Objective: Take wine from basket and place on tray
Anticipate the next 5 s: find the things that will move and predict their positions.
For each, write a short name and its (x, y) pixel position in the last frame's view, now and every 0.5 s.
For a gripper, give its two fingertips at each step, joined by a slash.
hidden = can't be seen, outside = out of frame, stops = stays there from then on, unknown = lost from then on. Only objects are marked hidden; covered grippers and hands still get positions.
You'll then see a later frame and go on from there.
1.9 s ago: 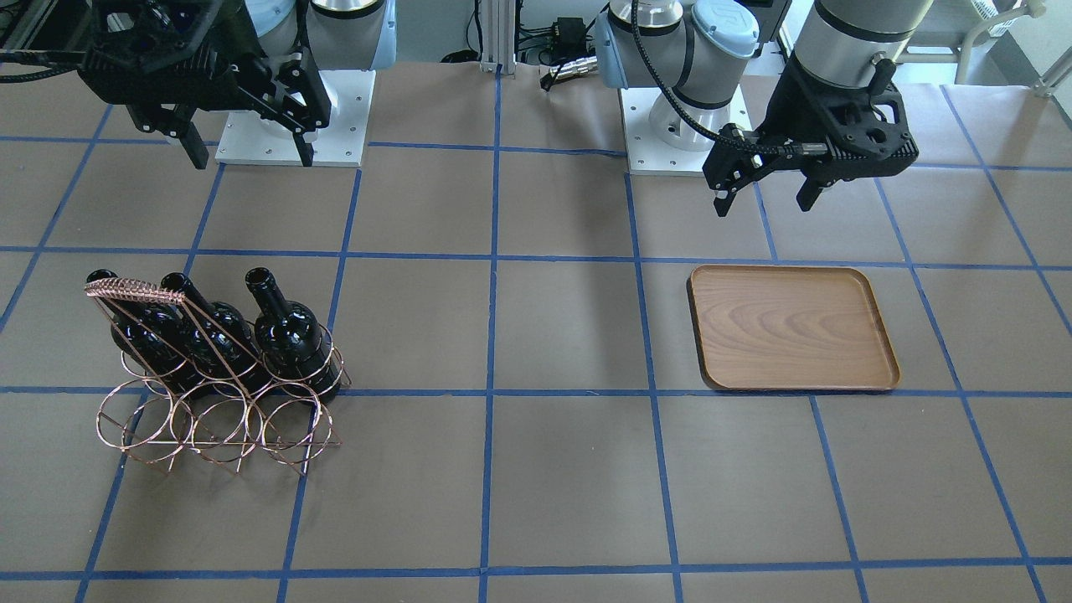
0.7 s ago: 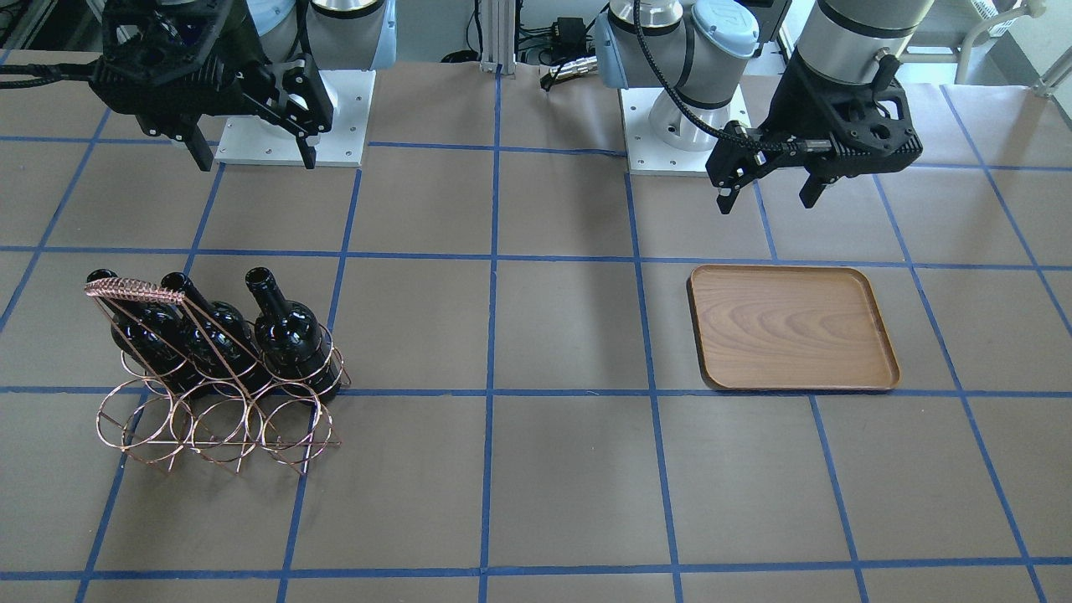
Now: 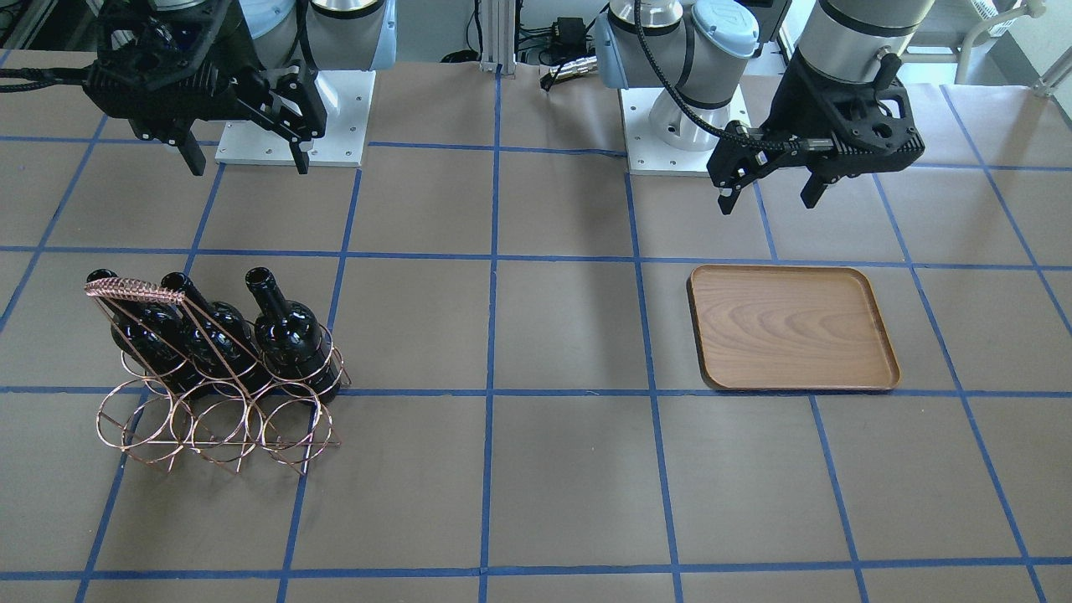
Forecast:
dark wine bottle: (213, 335) (213, 335) (213, 335) (213, 335) (213, 335) (213, 335) (213, 335) (212, 333) (194, 298) (177, 262) (232, 231)
robot's right gripper: (296, 164)/(197, 162) (270, 175)/(171, 175) (210, 222)/(115, 224) (209, 270)/(119, 277) (212, 288)/(125, 296) (213, 296)/(133, 304) (203, 299)/(141, 305) (197, 300)/(153, 305) (180, 300)/(149, 303) (130, 233)/(93, 235) (173, 110)/(137, 110)

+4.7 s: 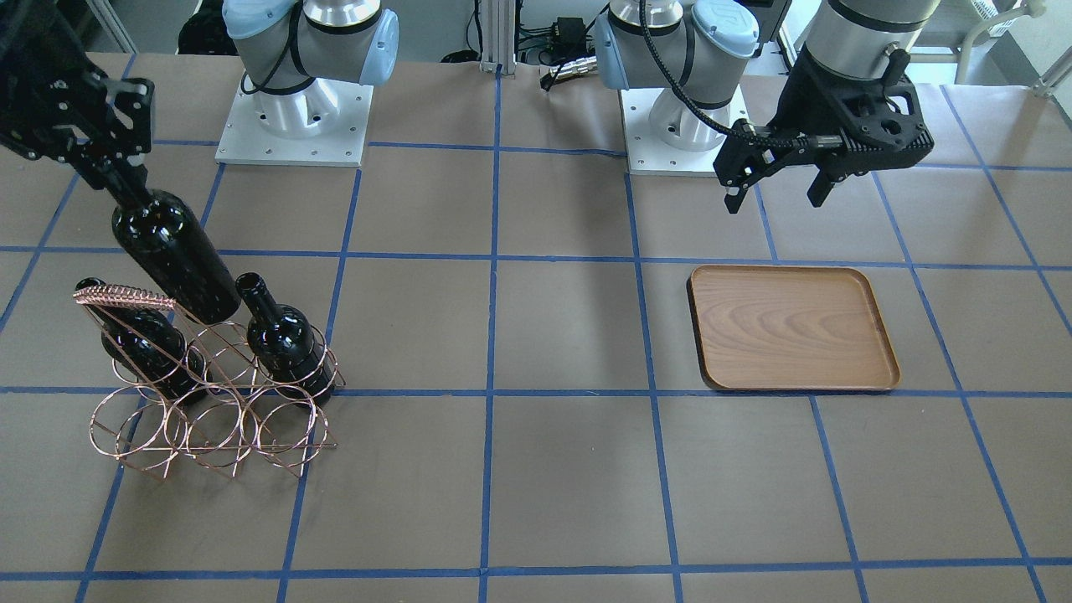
dark wine bottle: (169, 246) (283, 219) (393, 194) (449, 224) (504, 253) (559, 283) stops
robot's left gripper: (807, 205)/(732, 210) (807, 205)/(732, 210) (818, 206)/(744, 212) (835, 207)/(761, 213) (835, 207)/(761, 213) (835, 207)/(761, 213) (835, 207)/(761, 213) (813, 213)/(740, 216) (722, 205)/(645, 200) (634, 196)/(559, 186) (602, 227)/(532, 215)
robot's right gripper: (130, 172)/(92, 173) (228, 90)/(194, 89) (397, 137)/(368, 133) (525, 209)/(499, 203) (573, 234)/(549, 228) (574, 248)/(551, 242) (594, 244)/(530, 229) (457, 230)/(369, 225) (303, 188)/(203, 188) (307, 174)/(211, 176) (310, 180)/(220, 182)

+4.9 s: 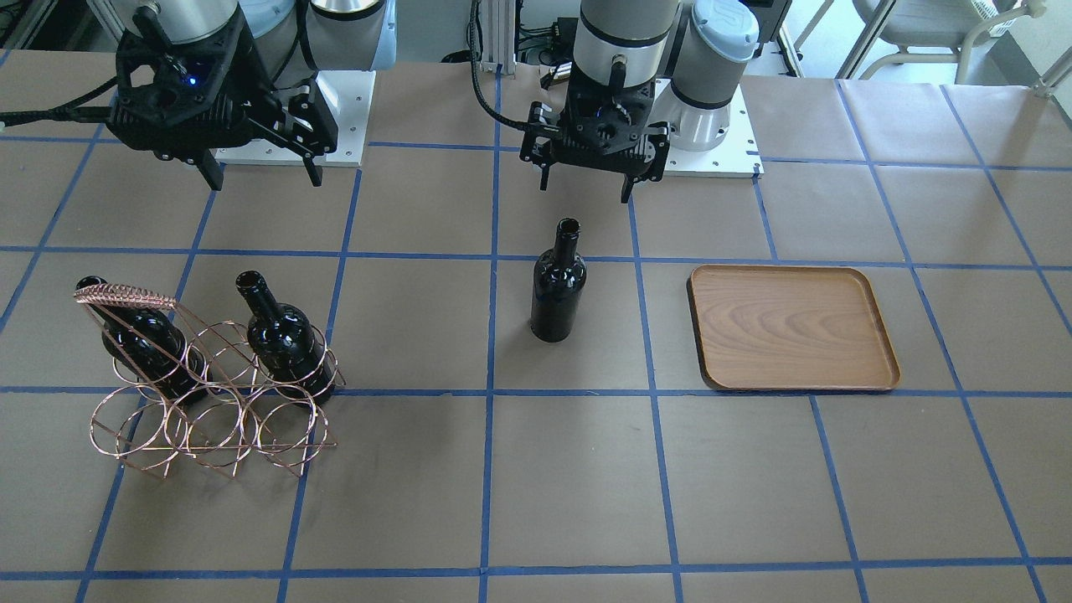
robot's left gripper: (609, 215)/(537, 203) (592, 246)/(528, 234) (583, 249)/(529, 239) (569, 250)/(535, 243) (552, 248)/(552, 247) (565, 247)/(540, 242) (587, 249)/(519, 234) (578, 257)/(523, 245) (571, 258)/(529, 249) (565, 259)/(535, 252) (568, 257)/(543, 252)
robot's right gripper: (310, 180)/(218, 181) (293, 182)/(223, 181) (269, 182)/(246, 181) (259, 171)/(259, 171) (260, 171)/(251, 171) (291, 173)/(219, 171) (300, 170)/(206, 167) (295, 173)/(215, 169) (286, 171)/(227, 167) (269, 170)/(249, 169) (270, 171)/(249, 170)

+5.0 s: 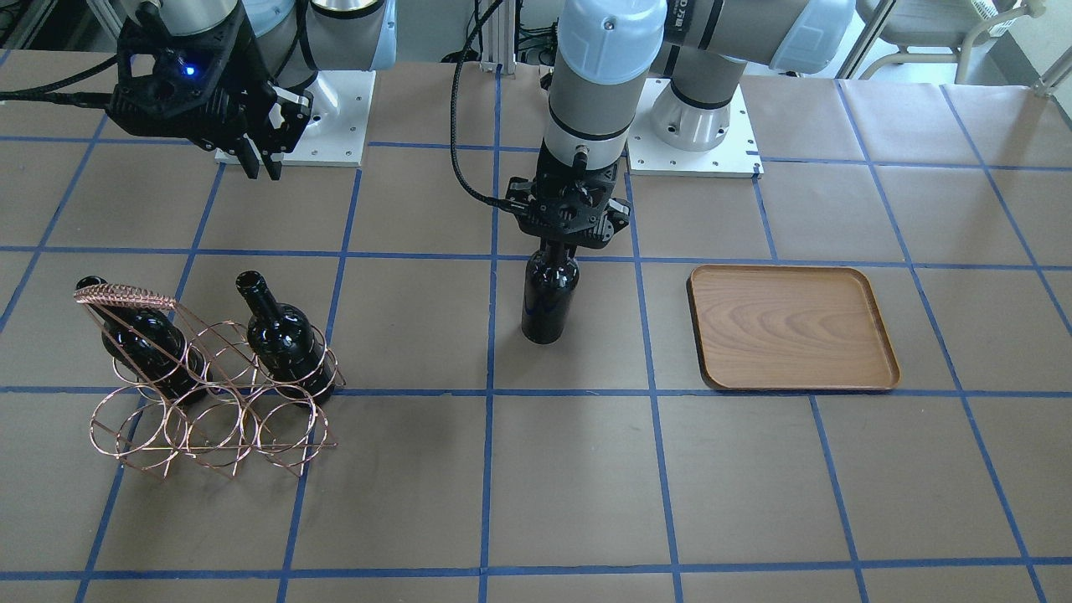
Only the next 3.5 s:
dark wine bottle: (549, 286) (632, 291) (714, 295) (796, 300) (807, 299) (814, 297) stops
robot's left gripper: (568, 257)/(543, 252) (644, 256)/(617, 252) (780, 270)/(752, 268) (841, 273)/(815, 271) (862, 278)/(839, 276) (880, 273)/(836, 270) (922, 241)/(852, 246) (868, 230)/(792, 234)

